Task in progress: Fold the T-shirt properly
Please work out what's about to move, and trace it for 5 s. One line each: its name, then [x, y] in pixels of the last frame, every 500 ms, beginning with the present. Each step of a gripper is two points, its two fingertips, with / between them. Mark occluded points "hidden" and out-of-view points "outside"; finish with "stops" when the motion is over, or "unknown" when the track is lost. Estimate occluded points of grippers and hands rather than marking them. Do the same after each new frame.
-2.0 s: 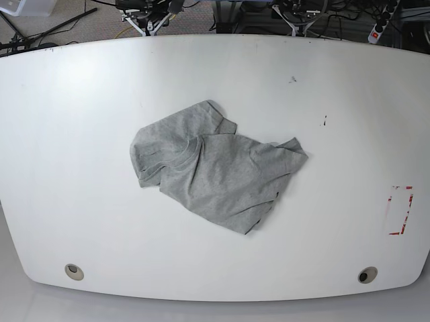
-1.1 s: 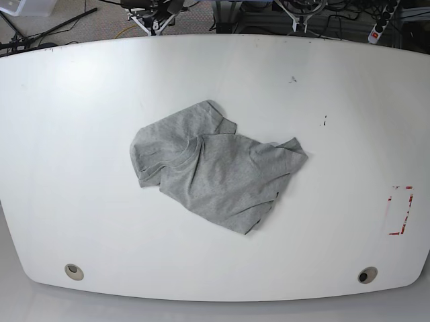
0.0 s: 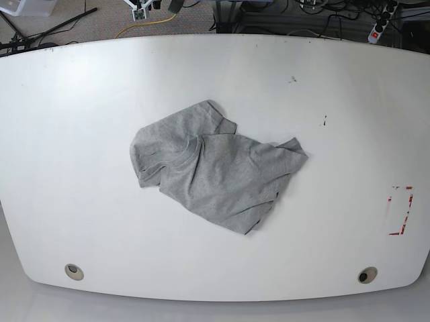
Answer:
robot's left gripper: outside outside outside [354, 9]/[327, 6] [364, 31]/[336, 29] [365, 37]/[336, 35] [366, 47]/[337, 45] [366, 50]/[338, 48] [366, 50]/[338, 48] [366, 57]/[337, 56] [330, 82]/[300, 75]
robot's right gripper: [153, 8]/[147, 8] outside outside outside [148, 53]/[140, 54] [178, 90]/[166, 93] [197, 127]/[181, 131] [200, 138]/[185, 140] [210, 146]/[197, 148] [206, 157]/[204, 158] [216, 215]/[214, 216]

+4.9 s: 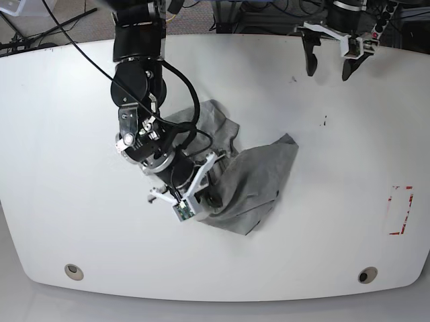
grey T-shirt: [214, 171] [205, 184] [201, 210] [192, 227] [185, 235] [185, 234] [184, 234] [185, 233] [188, 226] stops
robot's left gripper: [341, 77]/[312, 73] [295, 111]/[266, 102] [261, 126]/[234, 116] [251, 134]/[225, 124] [217, 138]/[192, 127] [207, 148]/[181, 139] [185, 141]/[161, 128] [213, 153]/[187, 145] [268, 152]/[242, 147] [261, 152]/[234, 145] [247, 152]/[221, 145]
robot's right gripper: [212, 204]/[210, 204] [198, 258]/[197, 259] [174, 305]/[172, 306] outside outside outside outside outside outside outside outside

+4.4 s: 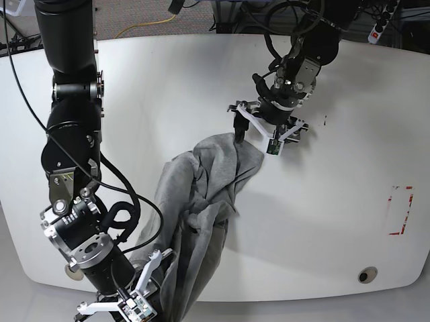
grey T-shirt: [191, 222] [190, 224] [189, 225] [188, 227] [200, 225] [213, 224] [259, 258] [264, 290] [251, 242] [247, 191] [245, 169]
robot's left gripper: [268, 153]/[241, 147] [248, 148]/[222, 142] [239, 156]/[213, 150] [231, 152]/[230, 152] [273, 166]/[272, 166] [349, 208]/[348, 208] [419, 262]/[418, 262] outside outside [424, 187]/[423, 187] [423, 144]/[422, 144]
robot's right gripper: outside outside outside outside [123, 321]/outside outside outside outside [86, 298]/[84, 298] [108, 202]/[106, 202] [110, 127]/[109, 127]

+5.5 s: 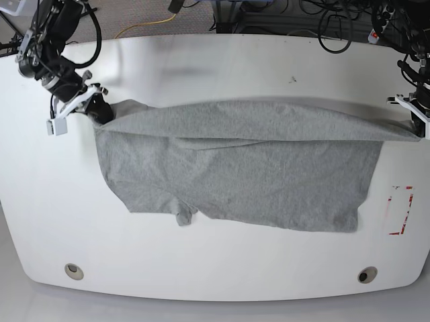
grey T-shirt: [242, 161] [251, 170] [254, 175] [254, 176] [254, 176] [254, 176] [254, 176] [247, 169] [236, 157] [227, 147] [226, 146]
robot's left gripper: [424, 140]/[423, 139] [421, 167]/[419, 167] [418, 181]/[417, 181] [417, 178]/[416, 178] [417, 178]/[416, 178] [416, 176]/[415, 176] [416, 177]/[415, 177] [407, 182]/[406, 182] [387, 173]/[386, 173] [385, 162]/[383, 162] [388, 160]/[387, 160]
robot's right gripper: [107, 119]/[106, 119] [128, 169]/[128, 168] [131, 193]/[123, 187] [142, 151]/[134, 144] [163, 143]/[157, 135] [160, 147]/[153, 140] [164, 148]/[163, 147] [149, 135]/[149, 134] [128, 85]/[128, 85] [126, 74]/[119, 70] [114, 71]/[107, 61]

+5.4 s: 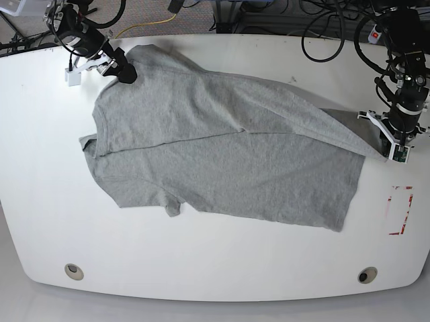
grey T-shirt: [226, 145] [226, 145] [223, 141] [221, 137] [218, 133] [219, 134] [222, 137] [223, 141] [221, 145] [218, 146] [218, 146]
robot's left gripper: [390, 160]/[388, 160] [390, 160]/[388, 159] [382, 158]/[381, 157] [389, 143]/[388, 143] [383, 113]/[382, 113] [393, 90]/[392, 90] [394, 110]/[392, 110] [389, 148]/[388, 147] [381, 156]/[380, 156] [381, 165]/[356, 153] [391, 164]/[365, 152]
robot's right gripper: [128, 80]/[120, 71] [126, 88]/[119, 79] [116, 84]/[116, 84] [100, 64]/[99, 64] [97, 54]/[96, 54] [98, 42]/[98, 42] [100, 61]/[100, 61] [101, 94]/[100, 94] [98, 106]/[98, 106] [99, 108]/[85, 99] [124, 72]/[110, 63]

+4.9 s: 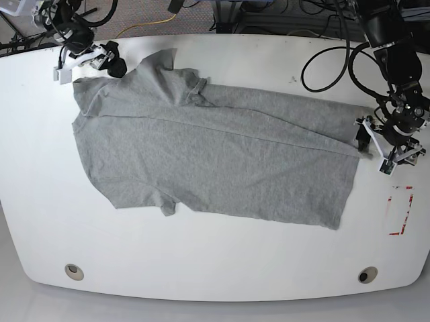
grey T-shirt: [218, 146] [218, 147] [218, 148] [219, 149] [218, 150] [213, 148] [212, 148] [212, 148] [210, 148] stops
robot's left gripper: [388, 167]/[362, 155] [390, 159]/[364, 147] [391, 160]/[365, 148] [391, 158]/[365, 145] [391, 156]/[365, 144] [392, 156]/[366, 143] [391, 156]/[364, 144] [380, 149]/[353, 136] [382, 138]/[356, 128] [370, 119]/[353, 112] [357, 113]/[356, 113]
robot's right gripper: [117, 77]/[103, 69] [146, 71]/[133, 63] [159, 65]/[157, 64] [148, 76]/[148, 76] [129, 112]/[129, 112] [107, 125]/[103, 124] [93, 125]/[76, 120] [72, 99]/[52, 96] [80, 94]/[66, 94] [75, 94]/[73, 94] [76, 93]/[74, 93]

